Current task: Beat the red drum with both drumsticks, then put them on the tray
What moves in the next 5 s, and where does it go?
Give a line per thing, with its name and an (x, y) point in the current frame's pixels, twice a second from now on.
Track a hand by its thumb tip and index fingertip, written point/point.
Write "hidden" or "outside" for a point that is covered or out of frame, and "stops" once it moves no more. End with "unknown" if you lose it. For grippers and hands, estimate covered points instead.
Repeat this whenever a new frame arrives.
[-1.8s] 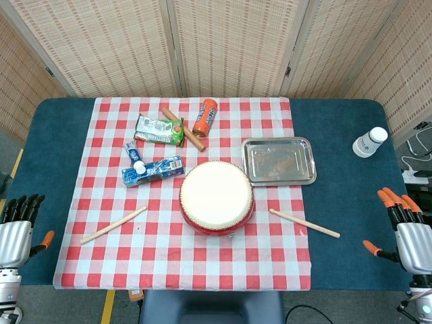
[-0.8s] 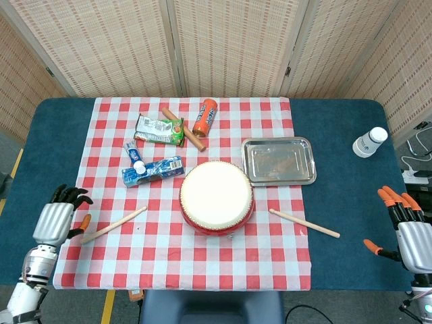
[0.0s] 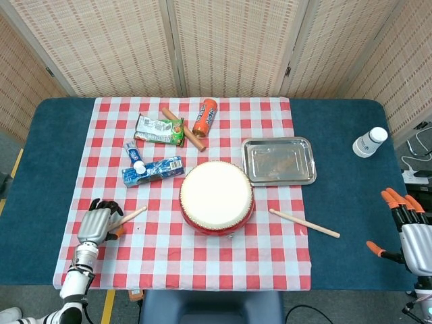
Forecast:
wooden drumstick: (113, 225) (113, 225) (112, 221) (108, 213) (103, 206) (100, 205) (93, 215) (92, 223) (98, 229) (105, 237) (110, 242)
left robot hand: (124, 229)/(121, 214) (119, 227)/(119, 217) (118, 222)/(118, 214) (111, 216)/(111, 207) (100, 210)/(107, 201) (93, 206)/(102, 197) (92, 206)/(99, 197) (83, 203)/(100, 202) (84, 209)/(107, 214) (96, 221)/(115, 226) (106, 231)/(122, 235)

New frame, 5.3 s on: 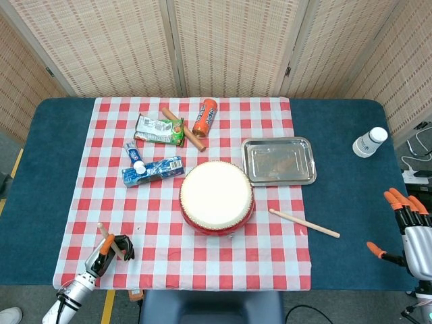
wooden drumstick: (113, 244) (115, 247) (116, 248) (117, 246) (111, 244) (102, 237) (94, 227) (91, 227) (90, 228) stops
wooden drumstick: (304, 223) (304, 223) (304, 223) (304, 223) (304, 223) (304, 223) (304, 223) (304, 223) (304, 223) (305, 221) (308, 211)
left robot hand: (112, 236)/(126, 240) (119, 242)/(130, 246) (141, 263)/(129, 252) (137, 252)/(128, 250) (128, 245)/(120, 242) (115, 238)/(109, 231) (98, 230)/(98, 220) (95, 229)/(95, 219) (94, 229)/(94, 220) (94, 227)/(92, 220) (92, 222)/(90, 220)
right robot hand: (368, 243)/(385, 193) (369, 242)/(387, 192) (371, 242)/(390, 192) (371, 242)/(391, 192) (366, 243)/(383, 193) (347, 239)/(356, 201) (316, 228)/(316, 208) (296, 224)/(296, 207) (291, 222)/(289, 211) (290, 221)/(289, 211) (298, 210)/(296, 200)

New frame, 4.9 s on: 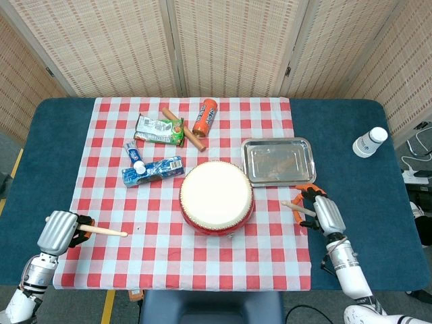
wooden drumstick: (87, 227) (86, 228) (87, 229) (86, 230) (88, 232) (89, 232) (87, 232) (86, 231) (84, 229) (87, 224) (106, 209)
wooden drumstick: (308, 213) (304, 203) (304, 203) (312, 207) (311, 213) (317, 224) (312, 218) (303, 210) (298, 210) (305, 203) (298, 184)
left robot hand: (92, 222)/(90, 219) (92, 222)/(88, 220) (93, 224)/(90, 221) (93, 225)/(89, 222) (95, 225)/(90, 223) (96, 225)/(92, 223) (95, 225)/(90, 223) (94, 225)/(89, 223) (92, 223)/(87, 221) (94, 218)/(90, 216) (111, 206)/(109, 201)
right robot hand: (295, 212)/(294, 202) (310, 201)/(307, 192) (308, 200)/(305, 191) (302, 211)/(300, 195) (294, 227)/(294, 213) (288, 234)/(294, 224) (281, 231)/(302, 227) (280, 220)/(299, 225) (281, 214)/(299, 221) (290, 209)/(302, 213) (284, 193)/(292, 196)

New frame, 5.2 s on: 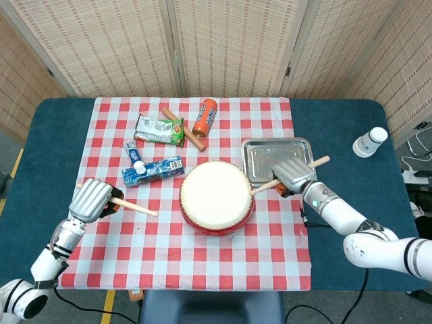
wooden drumstick: (117, 200) (139, 189) (160, 187) (167, 187) (167, 189) (164, 185) (168, 189) (169, 190) (165, 188) (145, 177) (125, 177)
wooden drumstick: (290, 176) (269, 169) (260, 164) (258, 163) (258, 165) (259, 166) (258, 164) (255, 163) (254, 162) (265, 159) (280, 154)
left robot hand: (121, 199)/(120, 193) (142, 189)/(139, 182) (161, 186)/(160, 179) (168, 186)/(167, 179) (167, 188)/(167, 181) (164, 185)/(163, 177) (169, 188)/(168, 182) (170, 189)/(169, 182) (166, 187)/(166, 180) (146, 177)/(144, 169) (128, 178)/(126, 169)
right robot hand: (277, 185)/(285, 187) (256, 179)/(264, 181) (248, 175)/(256, 177) (247, 174)/(254, 176) (246, 175)/(254, 177) (247, 176)/(255, 178) (245, 174)/(253, 176) (242, 172)/(250, 174) (242, 171)/(250, 173) (253, 169)/(260, 172) (268, 161)/(274, 165)

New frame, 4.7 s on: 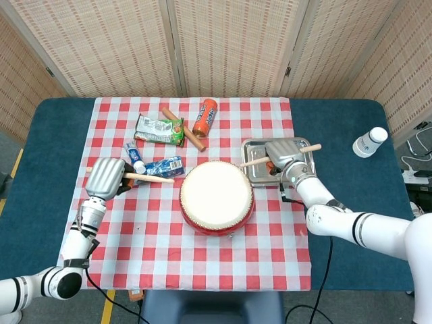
wooden drumstick: (130, 176) (120, 177) (118, 177) (120, 176) (131, 175) (154, 176) (172, 178) (182, 178) stops
wooden drumstick: (280, 156) (281, 152) (280, 159) (277, 171) (278, 176) stops
left robot hand: (132, 177)/(131, 168) (123, 179)/(122, 171) (122, 178)/(121, 170) (124, 177)/(122, 169) (134, 176)/(133, 168) (156, 177)/(155, 169) (173, 178)/(172, 170) (182, 179)/(182, 171) stops
right robot hand: (267, 163)/(273, 169) (269, 158)/(275, 162) (268, 166)/(269, 158) (267, 169)/(262, 142) (256, 169)/(246, 138) (229, 178)/(219, 149) (209, 187)/(202, 163) (199, 190)/(195, 171) (195, 187)/(195, 175) (193, 183)/(196, 174) (194, 182)/(197, 175)

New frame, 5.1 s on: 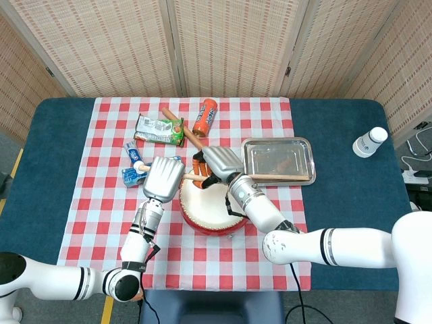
wooden drumstick: (183, 176) (185, 175) (189, 175) (193, 173) (200, 172) (209, 169) (244, 157) (275, 160) (284, 167) (282, 161) (281, 160)
left robot hand: (183, 177)/(182, 169) (183, 175)/(181, 161) (180, 173)/(179, 149) (176, 170)/(176, 142) (166, 167)/(166, 135) (154, 161)/(151, 129) (134, 156)/(128, 124) (115, 155)/(107, 124) (109, 153)/(101, 123) (107, 152)/(99, 121) (105, 159)/(96, 117)
right robot hand: (194, 182)/(197, 175) (195, 180)/(198, 173) (199, 178)/(201, 171) (204, 177)/(206, 169) (214, 176)/(215, 168) (227, 174)/(227, 165) (261, 164)/(262, 155) (290, 165)/(290, 157) (299, 171)/(299, 163) (296, 174)/(293, 150) (295, 169)/(291, 136)

